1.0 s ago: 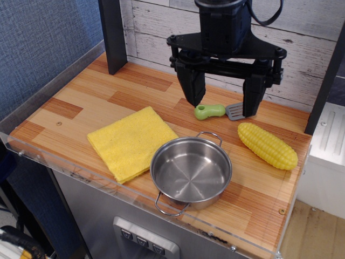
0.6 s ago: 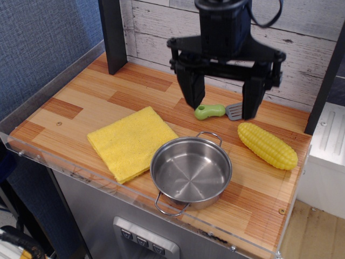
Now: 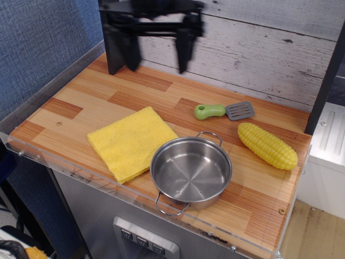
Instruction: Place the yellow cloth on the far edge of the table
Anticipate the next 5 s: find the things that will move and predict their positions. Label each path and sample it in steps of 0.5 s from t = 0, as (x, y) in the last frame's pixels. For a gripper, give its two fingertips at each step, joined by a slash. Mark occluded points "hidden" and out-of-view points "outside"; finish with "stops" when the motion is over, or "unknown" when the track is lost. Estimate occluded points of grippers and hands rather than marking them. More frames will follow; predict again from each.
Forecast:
yellow cloth: (133, 142) (133, 142) (133, 142) (133, 143) (134, 144) (138, 127) (138, 103) (137, 88) (135, 82) (135, 87) (135, 88)
black robot gripper: (133, 70)/(182, 73) (124, 100)/(169, 103) (115, 130)/(156, 133) (112, 145)/(152, 148) (116, 153)/(153, 155) (119, 137)/(156, 137) (121, 113)/(155, 112) (122, 98)/(154, 96) (120, 92)/(152, 91) (117, 88)/(150, 87) (112, 49)/(148, 45)

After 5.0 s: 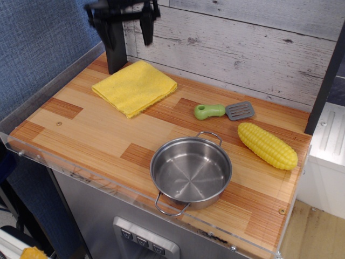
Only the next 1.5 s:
black robot gripper: (112, 49)/(148, 45) (105, 30)/(144, 27) stops

